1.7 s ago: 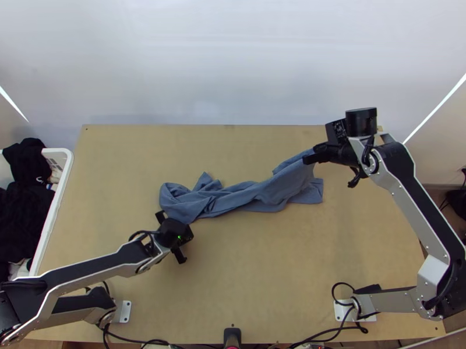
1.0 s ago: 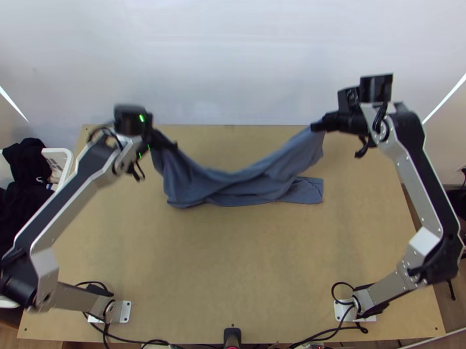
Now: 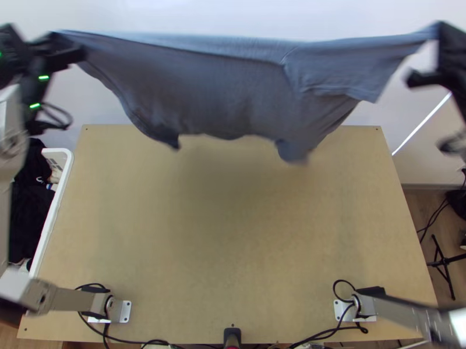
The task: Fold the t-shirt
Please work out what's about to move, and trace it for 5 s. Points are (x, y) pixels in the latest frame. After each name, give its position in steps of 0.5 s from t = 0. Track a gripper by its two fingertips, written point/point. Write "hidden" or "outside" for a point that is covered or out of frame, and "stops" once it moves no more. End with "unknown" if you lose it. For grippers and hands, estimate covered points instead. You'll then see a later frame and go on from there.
blue t-shirt: (242, 87) (234, 153) (227, 214) (228, 243) (229, 238) (227, 227) (227, 217) (227, 214) (227, 218) (227, 222) (227, 223)
robot's left gripper: (52, 32)/(52, 32) outside (8, 135)/(8, 135) (115, 173)/(115, 173) (138, 153)/(138, 153) (144, 145)/(144, 145) (143, 140)/(143, 140) (137, 141)/(137, 141) (133, 153)/(133, 153) (128, 164)/(128, 164) (129, 173)/(129, 173)
robot's right gripper: (436, 18)/(436, 18) outside (428, 127)/(428, 127) (330, 157)/(330, 157) (320, 157)/(320, 157) (312, 148)/(312, 148) (310, 139)/(310, 139) (313, 144)/(313, 144) (313, 155)/(313, 155) (316, 165)/(316, 165) (317, 180)/(317, 180)

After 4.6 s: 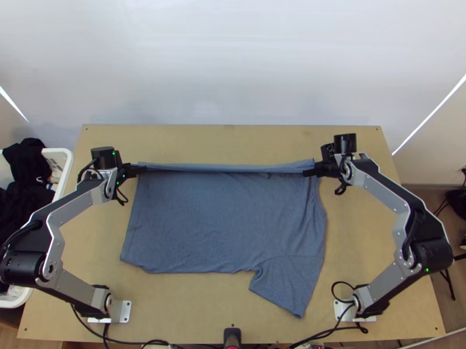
robot's left gripper: (128, 166)/(128, 166) (129, 175)/(129, 175) (125, 180)/(134, 179) (113, 172)/(135, 167) (101, 176)/(122, 166) (99, 182)/(120, 171) (100, 184)/(121, 173) (101, 194)/(124, 187) (109, 212)/(131, 215) (109, 226)/(129, 237) (117, 249)/(129, 264)
robot's right gripper: (317, 168)/(317, 168) (316, 183)/(316, 183) (311, 189)/(321, 187) (306, 207)/(332, 206) (311, 239)/(332, 246) (313, 262)/(330, 268) (311, 267)/(322, 271) (311, 267)/(320, 270) (318, 267)/(319, 267) stops

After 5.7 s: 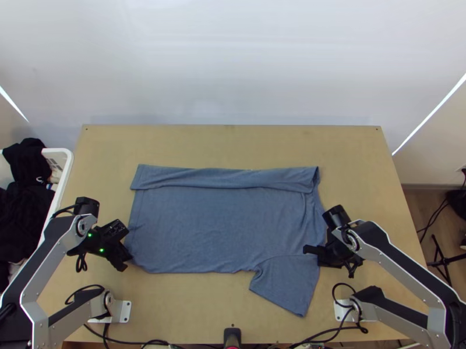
robot's left gripper: (127, 253)/(131, 259) (127, 244)/(127, 244) (128, 238)/(128, 238) (144, 207)/(155, 215) (115, 204)/(133, 213) (128, 224)/(138, 232) (134, 228)/(138, 232) (132, 227)/(133, 228) (125, 230)/(139, 241) (130, 230)/(144, 240) (135, 228)/(145, 234)
robot's right gripper: (319, 266)/(320, 266) (319, 262)/(319, 262) (318, 249)/(318, 249) (318, 252)/(318, 252) (316, 258)/(316, 258) stops

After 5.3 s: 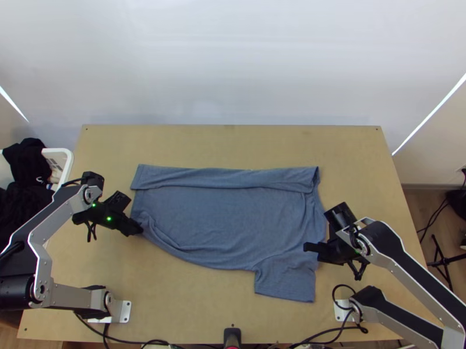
robot's left gripper: (135, 228)/(142, 233) (135, 227)/(135, 227) (128, 222)/(128, 222) (134, 229)/(135, 230) (130, 226)/(138, 231) (130, 225)/(138, 230) (132, 226)/(140, 230) (136, 225)/(136, 225) (127, 215)/(127, 215) (130, 229)/(130, 229) (126, 251)/(126, 251)

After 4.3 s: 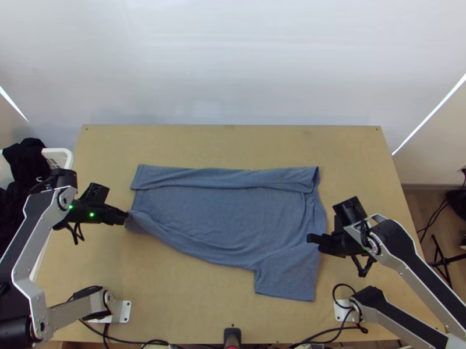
blue t-shirt: (232, 219) (231, 219) (230, 219) (229, 215) (228, 205) (227, 196) (229, 193) (229, 190) stops
robot's left gripper: (127, 217)/(127, 217) (130, 247)/(130, 247) (120, 246)/(120, 246) (115, 235)/(115, 235) (116, 215)/(116, 215) (120, 191)/(120, 191) (129, 174)/(129, 174) (133, 167)/(133, 167) (126, 159)/(142, 161) (119, 178)/(134, 179) (127, 183)/(141, 185)
robot's right gripper: (318, 250)/(318, 250) (321, 256)/(321, 256) (326, 251)/(326, 251) (330, 241)/(330, 241) (327, 219)/(328, 219) (325, 195)/(325, 195) (322, 181)/(322, 181) (320, 167)/(320, 167) (313, 153)/(323, 157) (318, 147)/(334, 152) (324, 147)/(339, 154)

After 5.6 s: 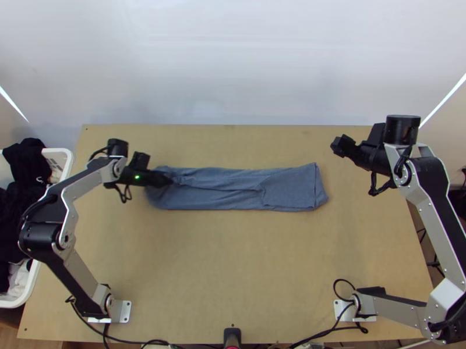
blue t-shirt: (236, 188) (206, 186) (193, 185) (216, 183) (225, 184) (229, 184) (229, 185) (229, 185) (229, 185) (245, 181) (285, 169)
robot's left gripper: (167, 182)/(171, 183) (134, 175)/(135, 175) (126, 173)/(126, 173) (187, 164)/(187, 164) (222, 167)/(222, 167) (243, 171)/(248, 172) (252, 141)/(268, 141) (193, 129)/(212, 131) (136, 125)/(158, 124) (119, 126)/(142, 124) (118, 126)/(140, 125)
robot's right gripper: (329, 144)/(344, 152) (332, 148)/(347, 157) (328, 150)/(342, 159) (331, 151)/(345, 160) (333, 150)/(347, 159) (333, 151)/(347, 161) (320, 161)/(333, 171) (285, 169)/(301, 182) (261, 179)/(277, 190) (255, 186)/(261, 189) (303, 164)/(304, 165)

